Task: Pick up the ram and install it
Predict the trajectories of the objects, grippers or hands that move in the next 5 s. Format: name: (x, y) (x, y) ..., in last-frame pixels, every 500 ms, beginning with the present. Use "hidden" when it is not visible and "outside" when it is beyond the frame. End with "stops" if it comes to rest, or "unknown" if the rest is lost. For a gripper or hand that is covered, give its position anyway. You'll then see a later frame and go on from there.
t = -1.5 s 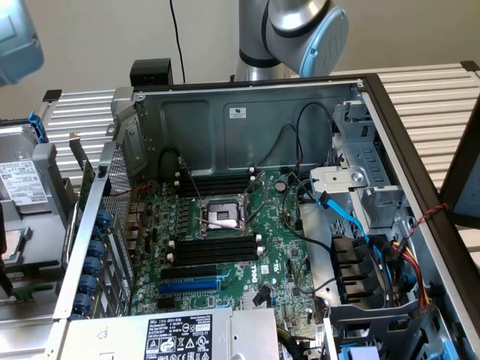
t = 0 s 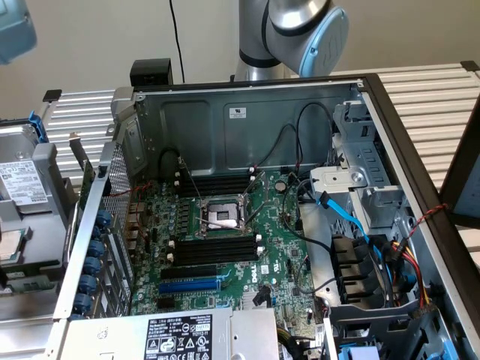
green RAM stick: (9, 286) (7, 284) (6, 280) (4, 273) (2, 264) (1, 258) (1, 249) (0, 238) (0, 228) (0, 218) (0, 212)

